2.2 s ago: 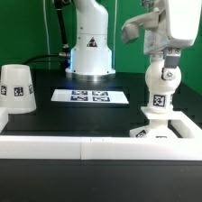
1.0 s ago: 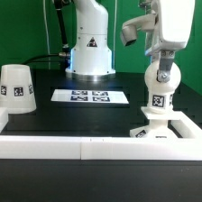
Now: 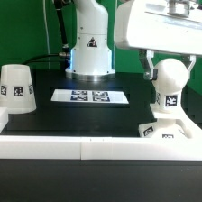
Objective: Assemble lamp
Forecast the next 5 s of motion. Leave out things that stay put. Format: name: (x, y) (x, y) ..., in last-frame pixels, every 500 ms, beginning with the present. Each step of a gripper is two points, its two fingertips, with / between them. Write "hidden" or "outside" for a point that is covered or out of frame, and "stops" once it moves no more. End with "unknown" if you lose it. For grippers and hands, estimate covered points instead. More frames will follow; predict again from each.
white lamp bulb: (170, 85) (168, 83) (166, 84) (165, 84) (165, 84) (167, 84) (169, 85) (171, 86) stops
gripper: (156, 79)/(180, 81) (151, 78)/(182, 80) (149, 81)/(183, 82) (152, 82)/(182, 83) (157, 82)/(181, 83) (163, 81)/(181, 83) (172, 83)/(176, 86) (181, 82)/(174, 87) (176, 82)/(181, 87) (168, 84)/(191, 86) (159, 85)/(196, 84)

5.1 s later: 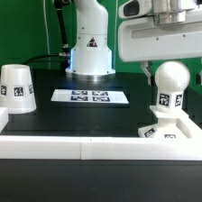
white lamp bulb: (172, 86) (172, 86) (171, 86) (170, 86) (167, 86) (168, 86) (168, 85) (167, 86) (165, 85) stops
white lamp base: (166, 129) (166, 129) (166, 129) (165, 129) (162, 130) (165, 129) (166, 128) (164, 128) (161, 128) (159, 128) (159, 128)
gripper: (158, 85)/(198, 84) (153, 87)/(194, 85) (155, 86)/(185, 83) (162, 85)/(183, 82) (161, 85)/(177, 82) (158, 84)/(181, 82) (154, 82)/(185, 82) (150, 81)/(185, 83) (152, 81)/(183, 86) (149, 81)/(185, 86) (151, 74)/(188, 76)

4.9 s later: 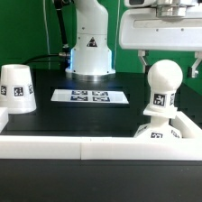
gripper: (153, 75)/(190, 78) (132, 76)/(165, 76) (108, 74)/(141, 74) (70, 69)/(101, 70) (70, 70)/(101, 71) (38, 59)/(67, 60) (25, 62)/(52, 63) (24, 64)/(51, 66) (21, 64)/(48, 66) stops

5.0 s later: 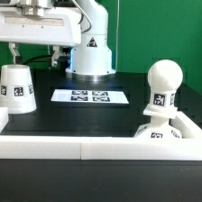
white lamp shade: (17, 90) (17, 90) (18, 90) (18, 90) (18, 90) (18, 90) (26, 88) (44, 79) (70, 63) (78, 60) (116, 42)
gripper: (20, 64)/(48, 66) (8, 64)/(40, 67) (13, 68)/(43, 71) (16, 65)/(47, 68) (20, 71)/(49, 75) (21, 73)/(42, 76) (32, 76)/(33, 76) (57, 66)/(59, 66) (83, 47)/(85, 47) (92, 44)/(94, 44) (138, 19)/(140, 18)

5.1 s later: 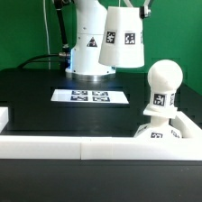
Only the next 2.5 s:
white lamp bulb: (164, 85) (164, 85) (164, 85) (164, 85) (159, 85) hidden
white lamp base: (159, 128) (159, 128) (159, 128) (158, 128) (153, 128) (155, 128)
white lamp shade: (123, 38) (141, 26) (169, 38) (166, 61) (160, 77) (160, 86)
gripper: (137, 19)/(139, 19) (153, 7)/(156, 6) (185, 11)/(188, 11) (187, 40)/(190, 39) (181, 57)/(184, 57) (176, 58)/(186, 57)

